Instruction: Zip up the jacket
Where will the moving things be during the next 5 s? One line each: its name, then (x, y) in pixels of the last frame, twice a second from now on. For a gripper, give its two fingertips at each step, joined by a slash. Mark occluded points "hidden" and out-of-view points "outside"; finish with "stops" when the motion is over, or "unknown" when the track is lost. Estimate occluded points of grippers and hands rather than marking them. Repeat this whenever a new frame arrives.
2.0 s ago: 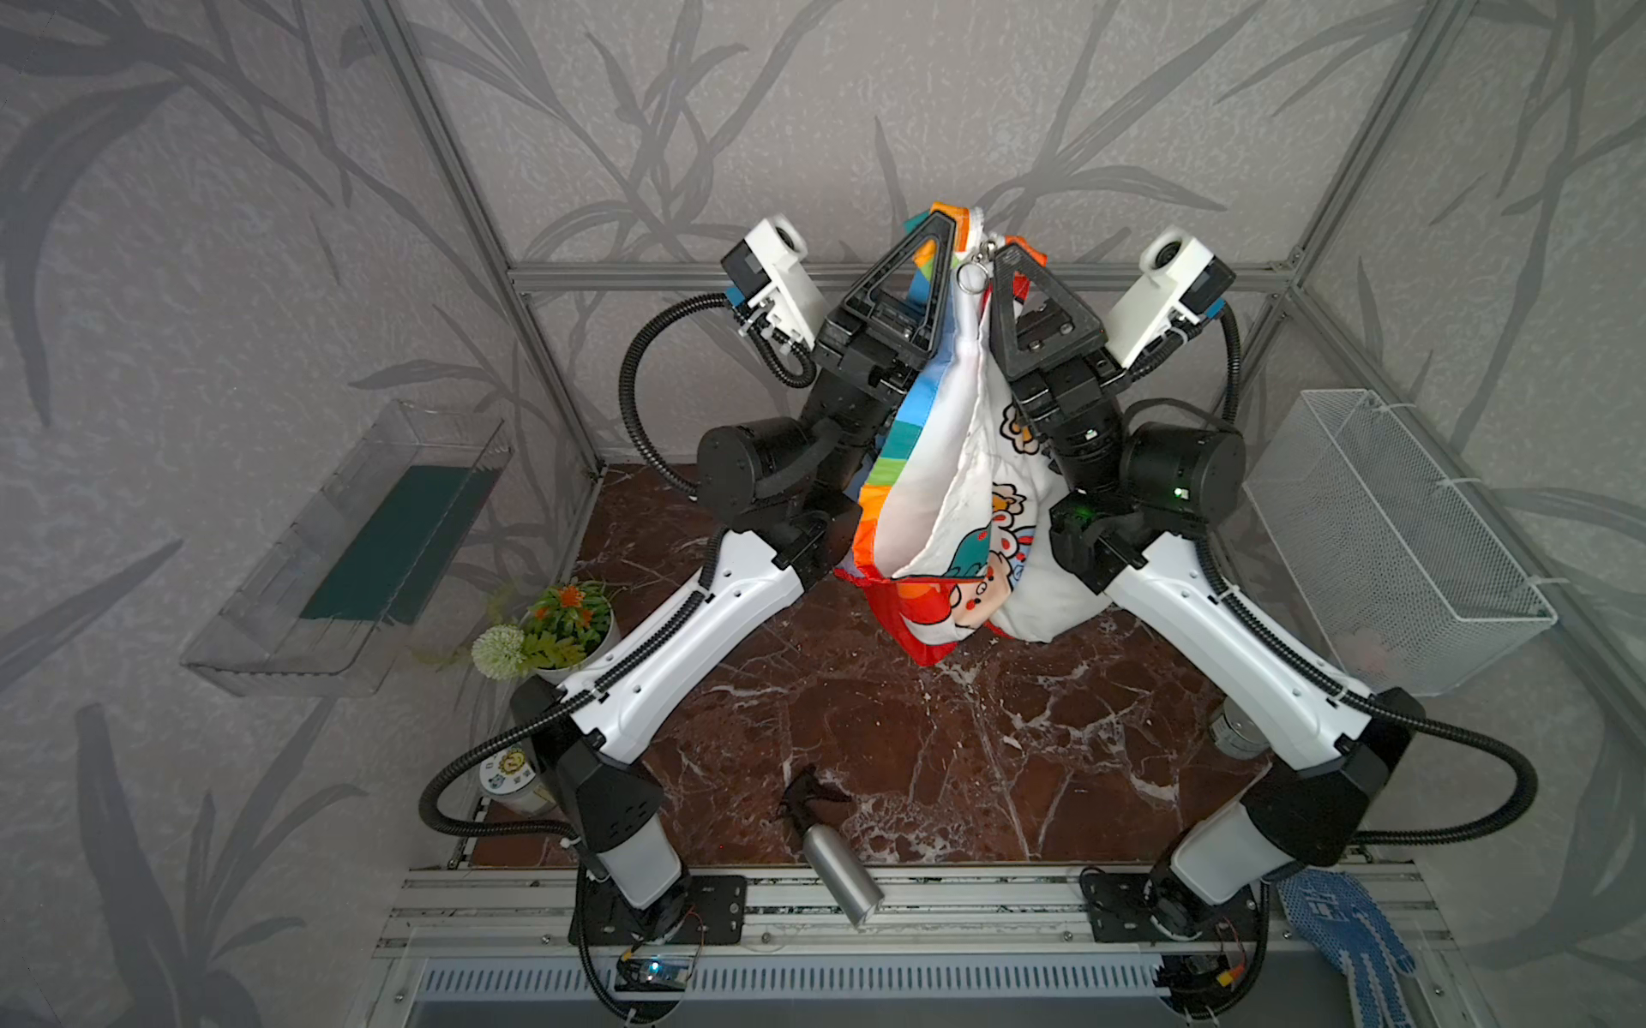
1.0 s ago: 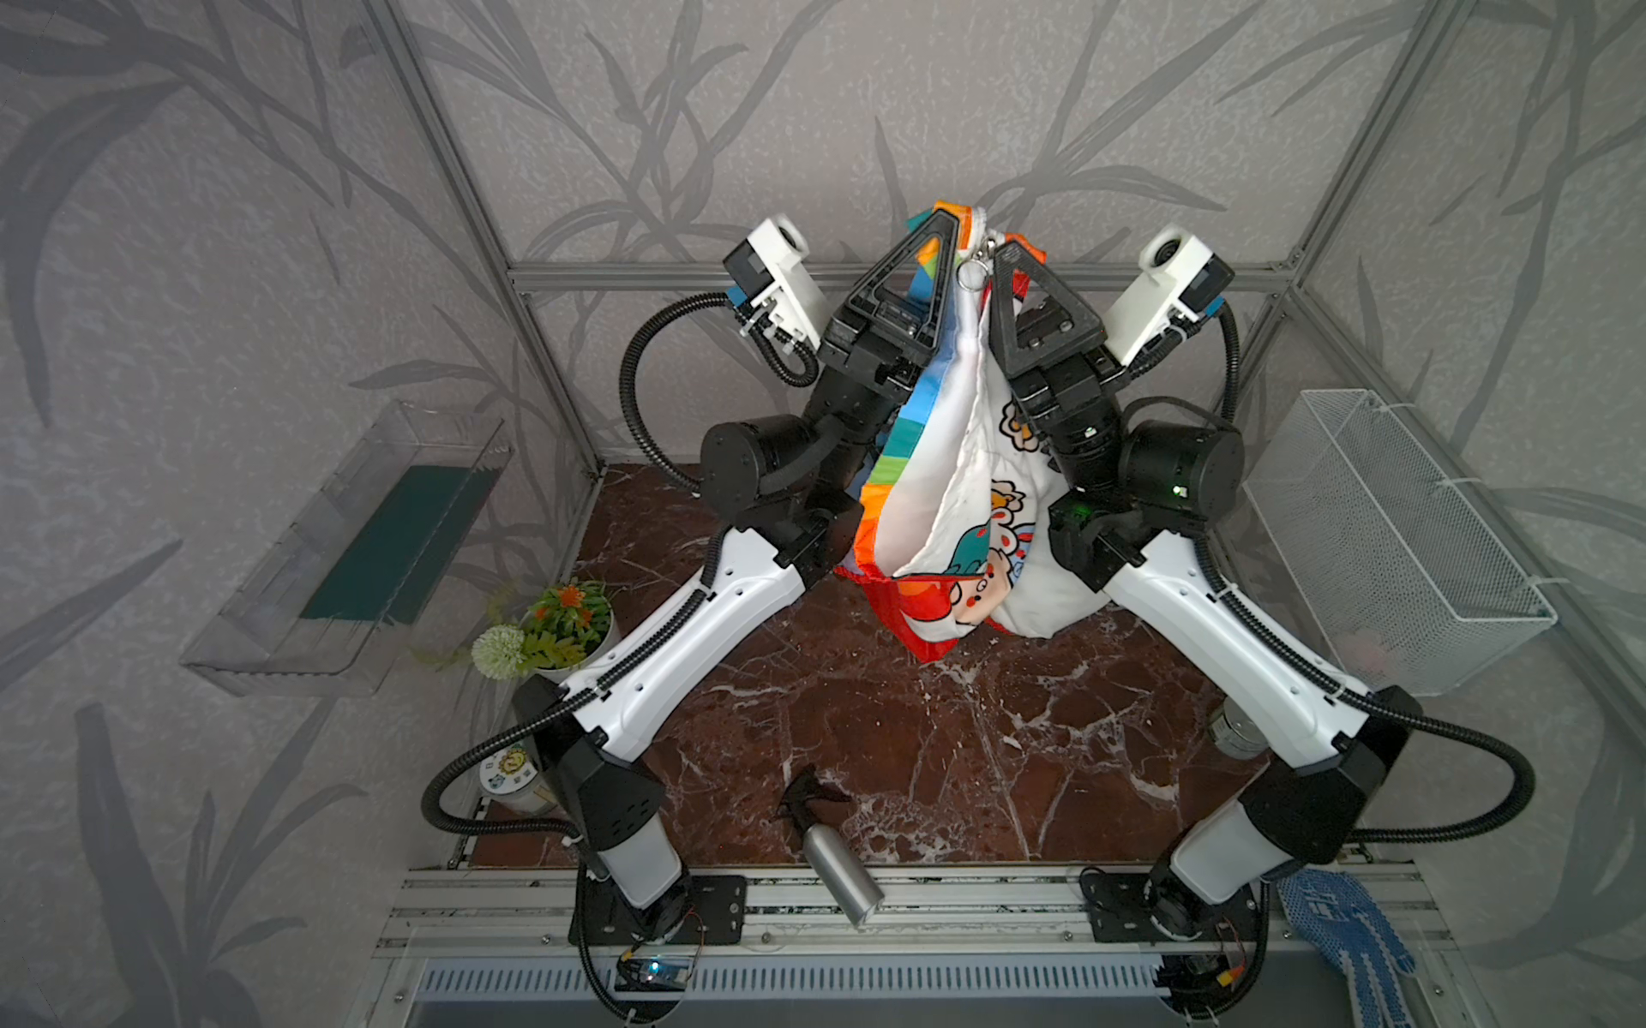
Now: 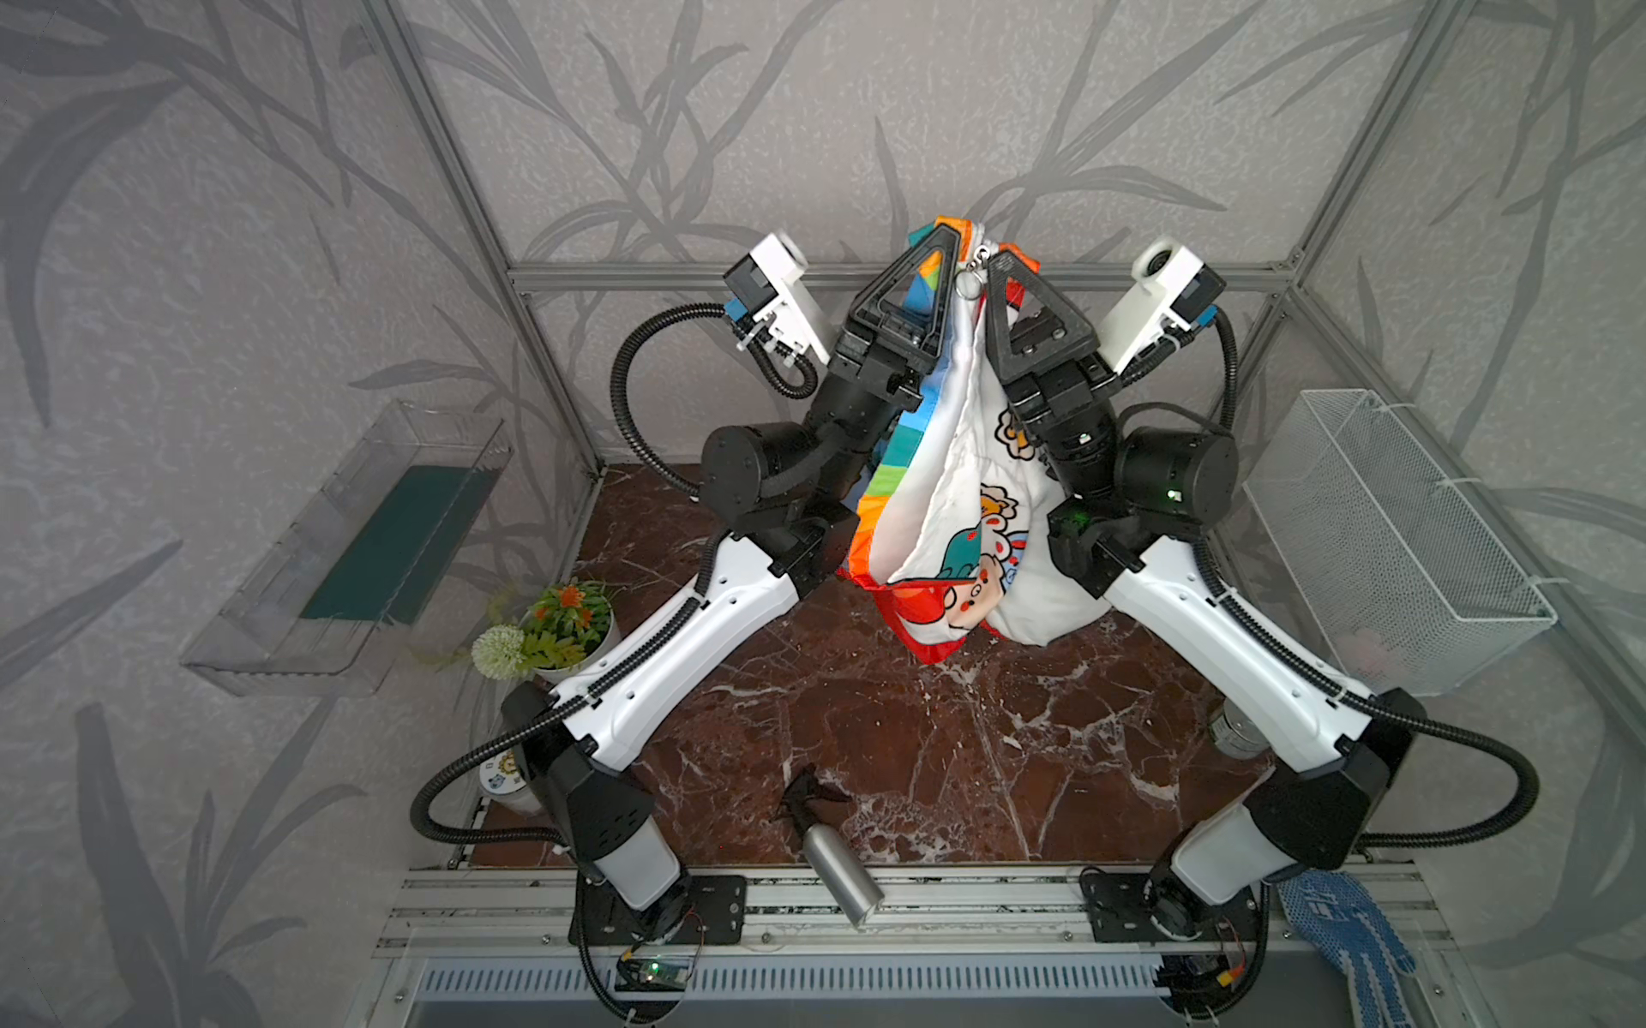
robot's left gripper: (956, 233)/(956, 233) (954, 245)/(954, 245) (964, 250)/(964, 250) (949, 248)/(950, 249) (946, 256)/(946, 257) (932, 249)/(933, 250) (924, 246)/(925, 247) stops
robot's right gripper: (997, 255)/(997, 254) (1007, 255)/(1006, 254) (1022, 259)/(1021, 259) (1069, 246)/(1068, 245) (1035, 238)/(1035, 237) (986, 275)/(986, 274) (999, 270)/(998, 269) (993, 254)/(993, 253) (983, 256)/(982, 255) stops

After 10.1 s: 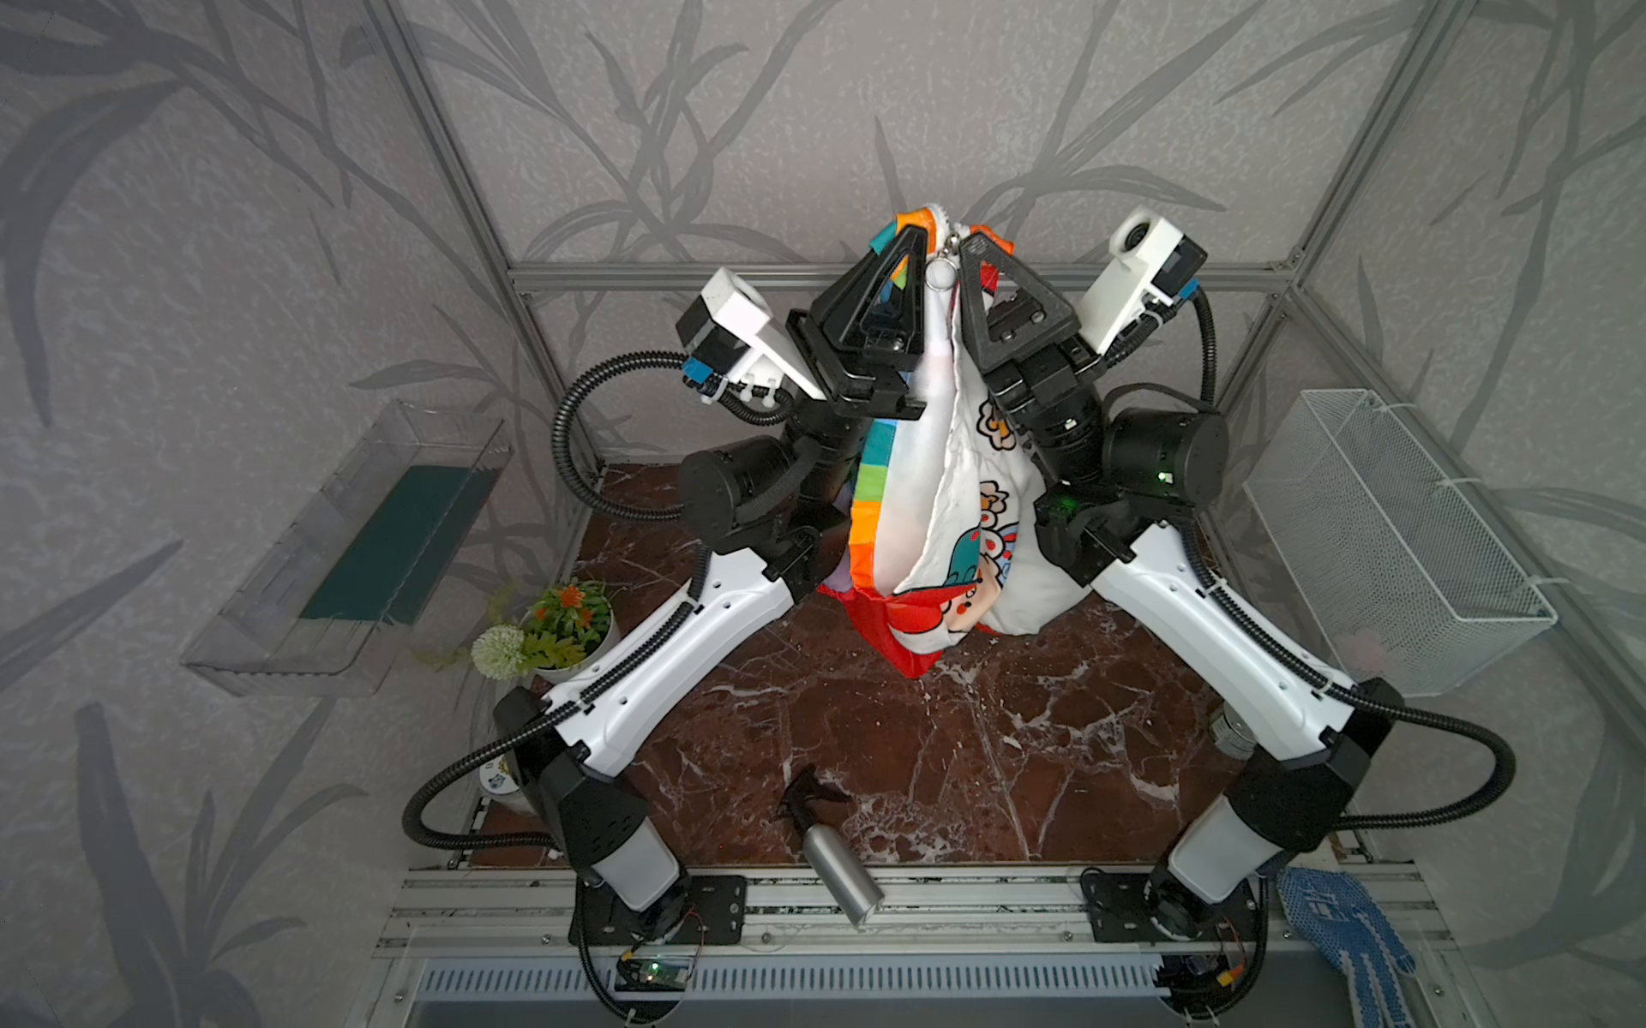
colorful children's jacket: (946, 465) (949, 465) (947, 460) (944, 457) (943, 455) (938, 455) (934, 457) (934, 456) (921, 452) (922, 500) (930, 559)
robot's left gripper: (919, 229)/(920, 230) (927, 234)/(928, 234) (930, 238)/(930, 239) (934, 235)/(935, 236) (935, 237)/(935, 237) (931, 238)/(932, 238) (924, 233)/(924, 234) (931, 243)/(932, 243) (925, 234)/(926, 234) (935, 317)/(936, 317) (933, 446)/(933, 446)
robot's right gripper: (969, 238)/(968, 237) (975, 229)/(974, 228) (976, 218)/(975, 217) (972, 214)/(971, 213) (979, 202)/(978, 201) (969, 206)/(968, 205) (965, 220)/(964, 220) (969, 217)/(968, 216) (954, 190)/(954, 190) (957, 291)/(957, 291) (947, 433)/(947, 433)

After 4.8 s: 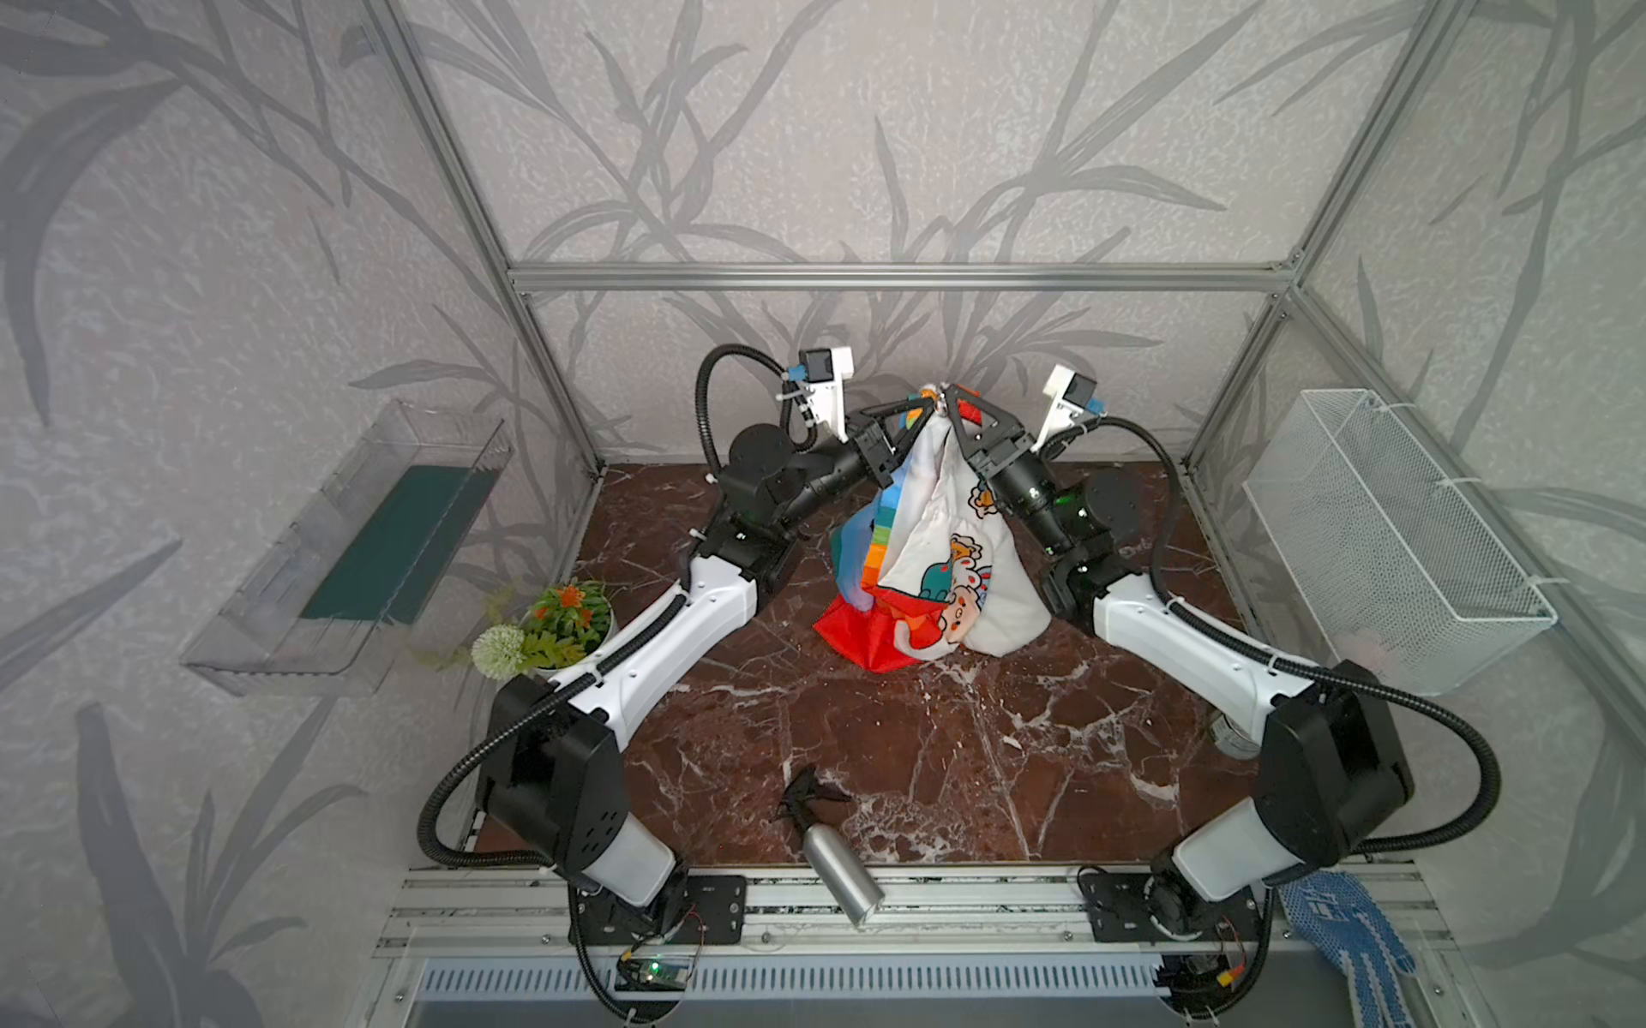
robot's left gripper: (933, 405)/(934, 405) (934, 460)/(934, 460) (937, 465)/(937, 465) stops
robot's right gripper: (947, 390)/(947, 390) (950, 444)/(949, 447) (957, 465)/(952, 473) (985, 516)/(992, 531) (966, 572)/(1007, 543) (945, 554)/(965, 512) (953, 517)/(966, 481) (953, 503)/(961, 476) (958, 494)/(966, 470) stops

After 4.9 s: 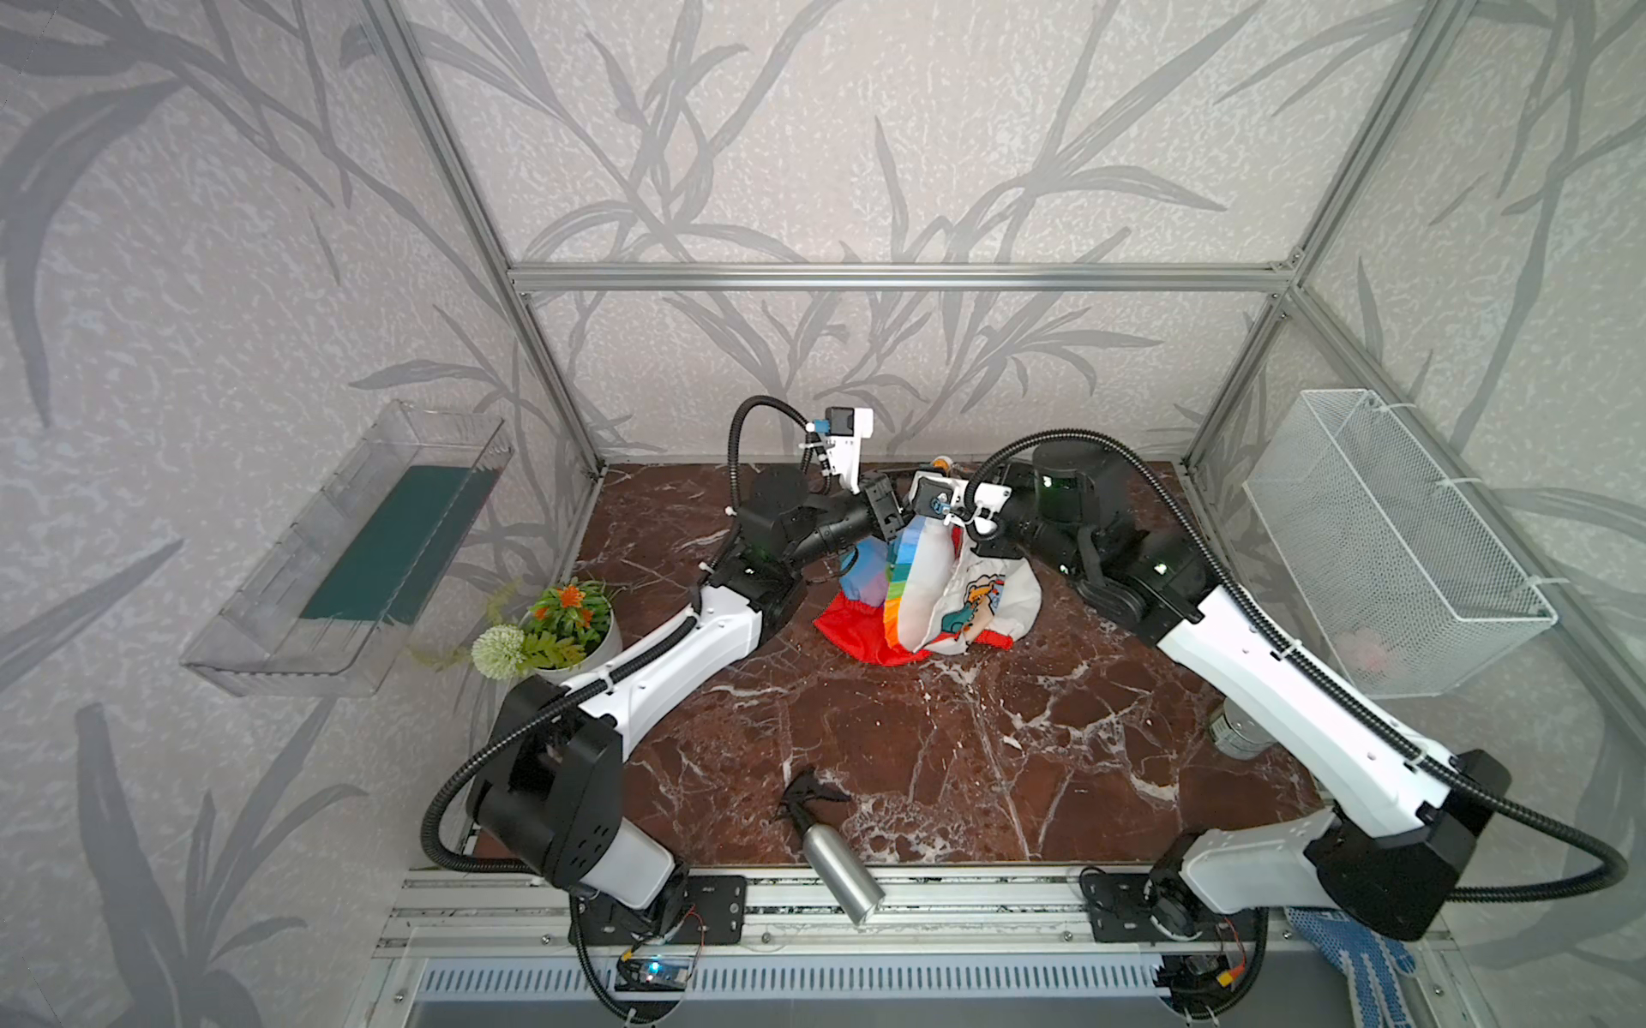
colorful children's jacket: (931, 581) (931, 581) (931, 581) (931, 581) (930, 582) (927, 591) (923, 601) (918, 612) stops
robot's left gripper: (942, 474)/(943, 474) (944, 475)/(945, 475) (945, 476)/(945, 476) (945, 475)/(945, 475) (934, 479)/(935, 479) (917, 490)/(917, 490) (896, 485)/(896, 485) (870, 573)/(870, 573) (807, 612)/(830, 609) (780, 652)/(794, 626) (816, 668)/(822, 635)
robot's right gripper: (959, 485)/(963, 472) (960, 475)/(961, 472) (956, 477)/(958, 472) (953, 466)/(953, 465) (950, 459)/(951, 458) (933, 459)/(934, 458) (942, 471)/(943, 470) (919, 573)/(920, 572) (868, 597)/(868, 596) (853, 606)/(853, 605) (856, 638)/(856, 637)

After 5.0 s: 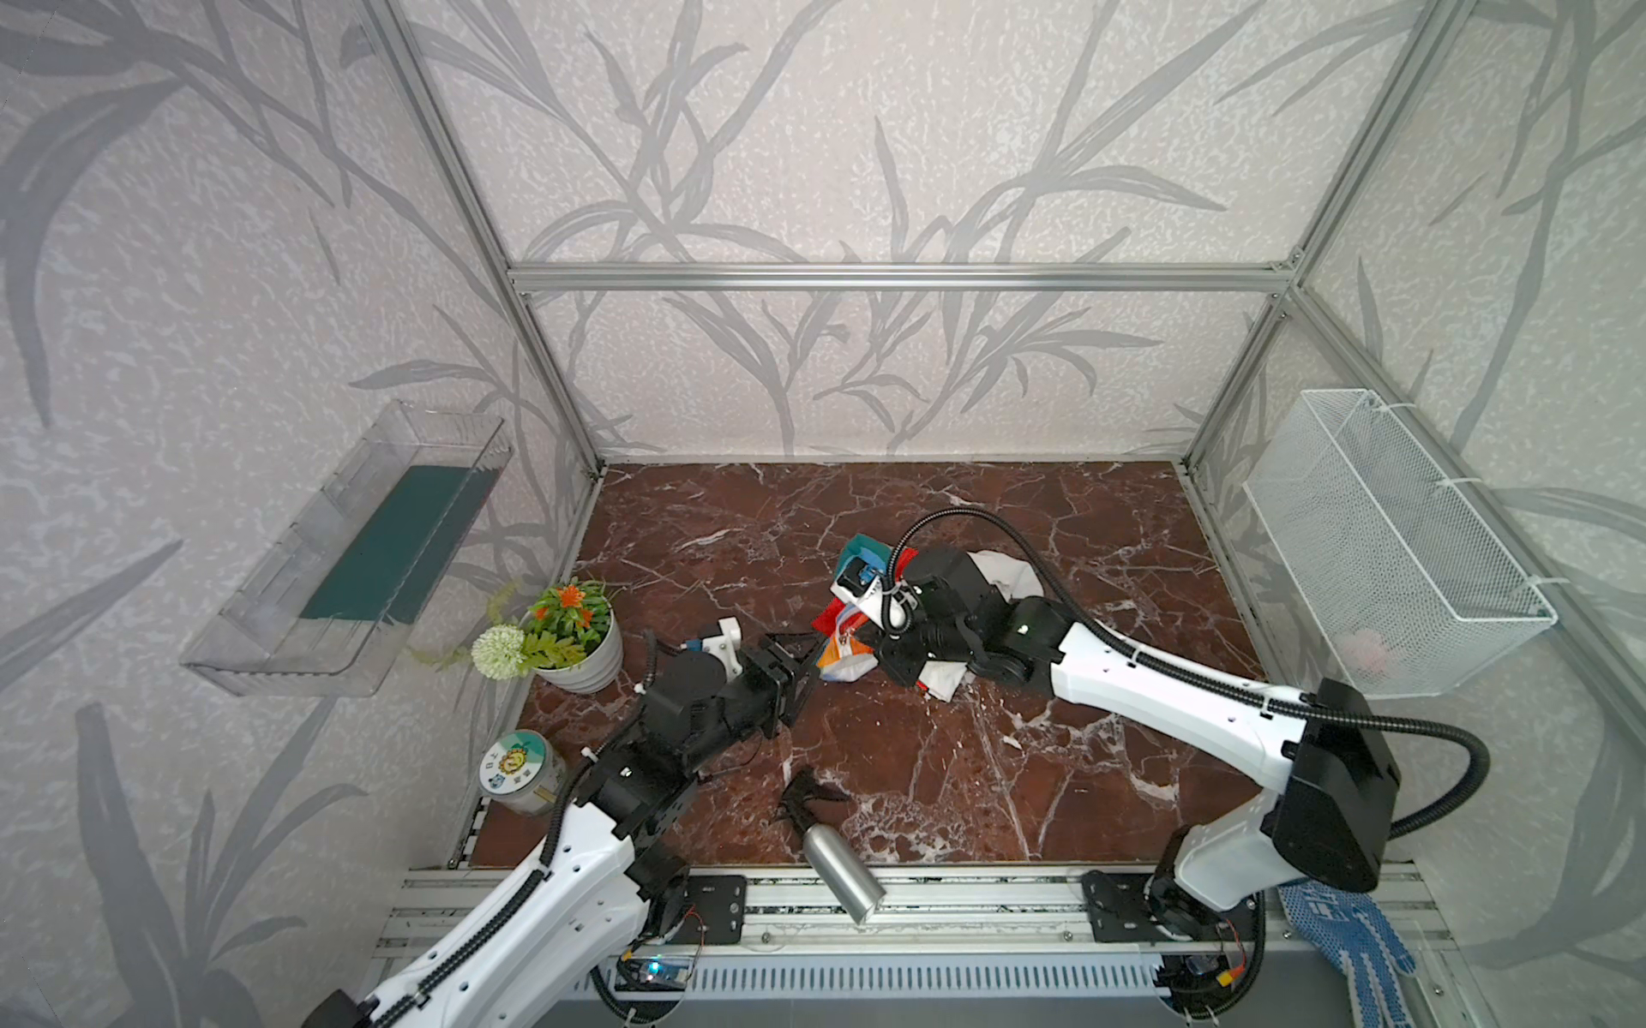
robot's left gripper: (816, 668)/(822, 635) (840, 679)/(843, 653) (854, 656)/(855, 639) (848, 638)/(849, 630) (838, 644)/(838, 643) (817, 670)/(817, 670) (822, 650)/(826, 638) (829, 632)/(831, 622) (825, 629)/(826, 622) (822, 631)/(822, 631) (803, 651)/(803, 651)

